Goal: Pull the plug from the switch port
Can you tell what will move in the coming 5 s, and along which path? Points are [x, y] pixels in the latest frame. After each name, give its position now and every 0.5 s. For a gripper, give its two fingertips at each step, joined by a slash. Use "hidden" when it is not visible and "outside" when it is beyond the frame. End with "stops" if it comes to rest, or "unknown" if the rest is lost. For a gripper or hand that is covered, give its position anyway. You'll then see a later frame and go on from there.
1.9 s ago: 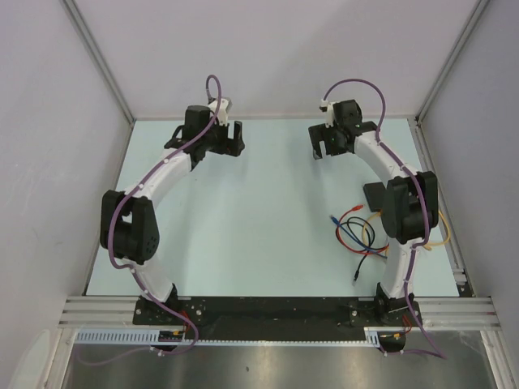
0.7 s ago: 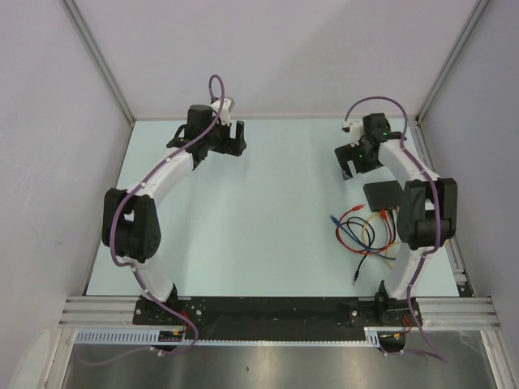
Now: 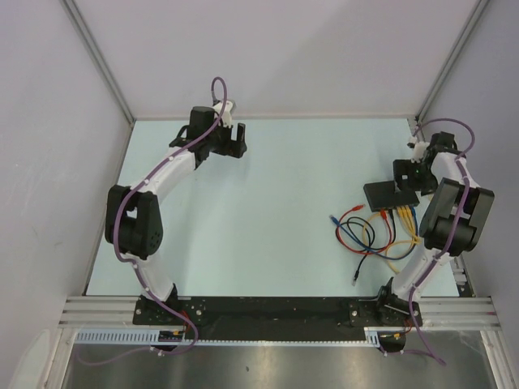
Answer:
black network switch: [391, 195] [390, 195] [346, 198] [341, 199] [341, 199] [341, 199] [335, 201] [332, 203] [332, 203] [332, 203] [326, 201]
blue ethernet cable: [377, 236] [377, 236] [369, 229] [373, 230] [373, 230] [373, 230] [374, 230] [375, 229] [375, 229] [375, 229] [367, 230]
red ethernet cable: [366, 230] [366, 230] [363, 240] [366, 241] [366, 241] [366, 241] [366, 241] [366, 241] [366, 241] [366, 241] [356, 241]
black ethernet cable: [369, 239] [369, 239] [364, 241] [367, 241] [367, 241] [367, 241] [366, 240] [366, 239] [366, 239] [366, 239] [358, 239]
yellow ethernet cable: [399, 241] [399, 241] [393, 230] [393, 225] [393, 225] [393, 225] [389, 221] [388, 220] [388, 220] [388, 220] [381, 221]
yellow ethernet cable: [426, 220] [426, 220] [399, 190] [396, 185] [396, 185] [396, 185] [393, 182] [392, 181] [392, 181] [392, 181] [385, 181]
yellow ethernet cable: [389, 229] [389, 229] [376, 225] [377, 225] [377, 225] [377, 225] [375, 225] [374, 224] [374, 224] [374, 224] [366, 224]
robot's left gripper: [224, 142]/[246, 148] [224, 143]/[245, 149] [218, 147]/[240, 153] [217, 148]/[239, 155] [221, 152]/[242, 159] [221, 152]/[242, 159] [221, 153]/[242, 160] [230, 162]/[248, 168] [249, 164]/[266, 172] [249, 167]/[267, 174] [248, 171]/[265, 179]
robot's right gripper: [394, 194]/[420, 193] [388, 190]/[411, 192] [319, 180]/[337, 175] [318, 168]/[338, 163] [339, 182]/[360, 180] [342, 187]/[362, 185] [328, 192]/[348, 188] [337, 189]/[357, 182] [366, 208]/[370, 205] [366, 213]/[370, 209] [358, 214]/[358, 214]

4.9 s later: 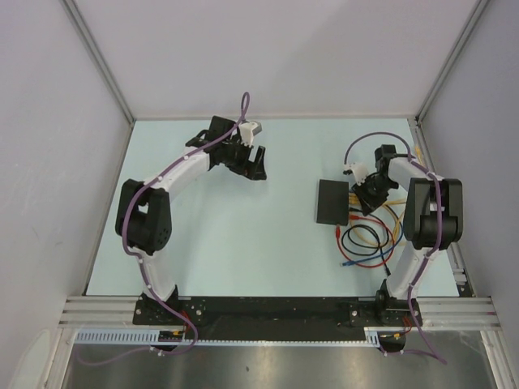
black network switch: [332, 203] [311, 198] [293, 194] [293, 194] [288, 196] [283, 199] stops
blue ethernet cable: [375, 229] [348, 232] [324, 234] stops
red ethernet cable: [366, 241] [333, 240] [305, 239] stops
black ethernet cable: [366, 239] [340, 238] [317, 237] stops
yellow ethernet cable: [388, 220] [364, 223] [344, 226] [344, 226] [341, 224] stops
yellow ethernet cable: [392, 181] [368, 183] [346, 186] [345, 186] [339, 184] [334, 182] stops
yellow ethernet cable: [374, 224] [348, 224] [324, 224] stops
robot's left gripper: [249, 169]/[266, 177] [246, 177]/[263, 185] [238, 185]/[256, 193] [250, 182]/[265, 189] [258, 197]/[272, 204] [248, 201]/[263, 210] [253, 164]/[267, 172] [264, 183]/[272, 188] [265, 190]/[272, 193] [266, 187]/[275, 192] [268, 187]/[276, 191]
robot's right gripper: [364, 214]/[366, 212] [337, 216]/[337, 216] [315, 218]/[321, 206] [325, 186]/[335, 179] [307, 186]/[316, 184] [299, 186]/[310, 183] [307, 162]/[316, 158] [316, 178]/[321, 177] [303, 187]/[308, 186] [303, 191]/[306, 190] [303, 192]/[305, 192]

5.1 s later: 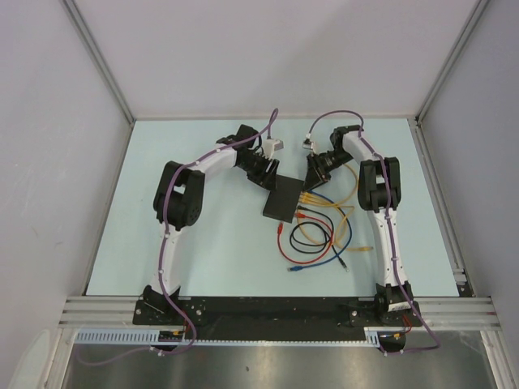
blue ethernet cable: [325, 232] [325, 232] [325, 232] [327, 232] [330, 231] [332, 229] [332, 229] [332, 229] [332, 229] [332, 229] [354, 225]
robot's right gripper: [303, 191]/[305, 192] [303, 191]/[304, 192] [304, 192]/[305, 192] [307, 192]/[308, 192] [315, 191]/[316, 191] [337, 187]/[345, 181] [349, 218]/[360, 213] [348, 209]/[360, 206] [354, 210]/[366, 208] [351, 222]/[359, 218] [376, 214]/[376, 214]

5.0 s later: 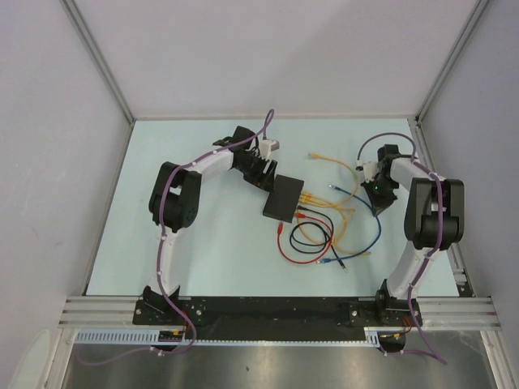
blue ethernet cable: [354, 225] [369, 217] stops
robot's left gripper: [263, 186]/[274, 192] [262, 186]/[273, 191] [269, 182]/[271, 183] [271, 192]/[271, 192] [274, 197]/[274, 197] stops
robot's right gripper: [376, 214]/[376, 214] [385, 193]/[397, 190] [320, 165]/[328, 161] [310, 181]/[315, 179] [300, 193]/[303, 192] [300, 193]/[302, 193] [301, 193]/[303, 193] [305, 193]/[307, 194] [303, 194]/[305, 194] [303, 194]/[304, 195] [311, 194]/[311, 193]

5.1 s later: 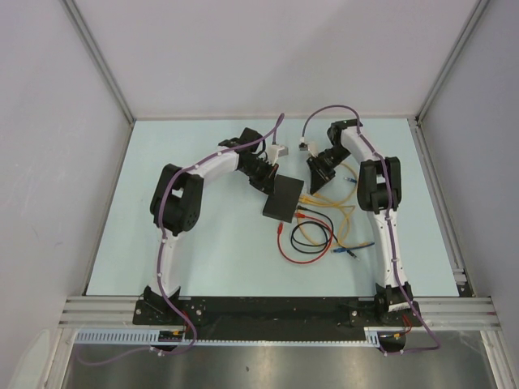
yellow ethernet cable: [341, 220] [344, 219] [344, 219] [344, 217] [347, 222] [363, 227] [369, 217] [375, 211] stops
yellow ethernet cable: [322, 223] [324, 223] [324, 223] [324, 223] [326, 223] [334, 223] [338, 224] stops
robot's left gripper: [274, 196]/[274, 196] [275, 195]/[275, 195] [275, 194]/[275, 194] [275, 194]/[275, 194] [275, 194]/[275, 194] [275, 194]/[275, 194] [275, 194]/[275, 194] [274, 195]/[274, 195] [271, 195]/[271, 195] [269, 198]/[270, 198] [269, 206]/[269, 206]
robot's right gripper: [312, 193]/[313, 193] [328, 189]/[336, 180] [360, 219]/[374, 217] [346, 223]/[356, 222] [355, 225]/[355, 225] [380, 223]/[380, 223] [394, 196]/[394, 196] [395, 179]/[404, 171] [319, 204]/[321, 198] [333, 252]/[326, 239] [323, 259]/[314, 250]

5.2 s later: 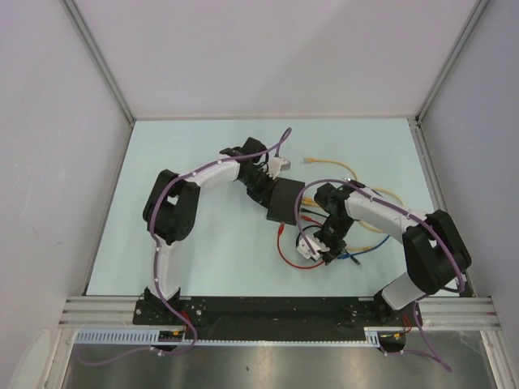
red ethernet cable: [306, 242] [306, 242] [317, 196] [357, 152] [374, 160] [380, 186] stops
robot's left gripper: [270, 207]/[270, 208] [271, 209]/[271, 209] [263, 198]/[264, 199] [251, 184]/[253, 184] [253, 184]/[255, 185] [253, 177]/[258, 179] [263, 164]/[269, 166] [274, 185]/[277, 186] [279, 195]/[279, 195] [280, 199]/[280, 199] [280, 199]/[280, 199]
robot's right gripper: [325, 265]/[316, 257] [318, 265]/[317, 265] [310, 202]/[310, 202] [341, 158]/[341, 158] [365, 182]/[365, 182] [347, 169]/[363, 163] [313, 167]/[322, 162] [309, 189]/[314, 187] [306, 195]/[310, 194] [305, 198]/[308, 197] [304, 199]/[306, 199]

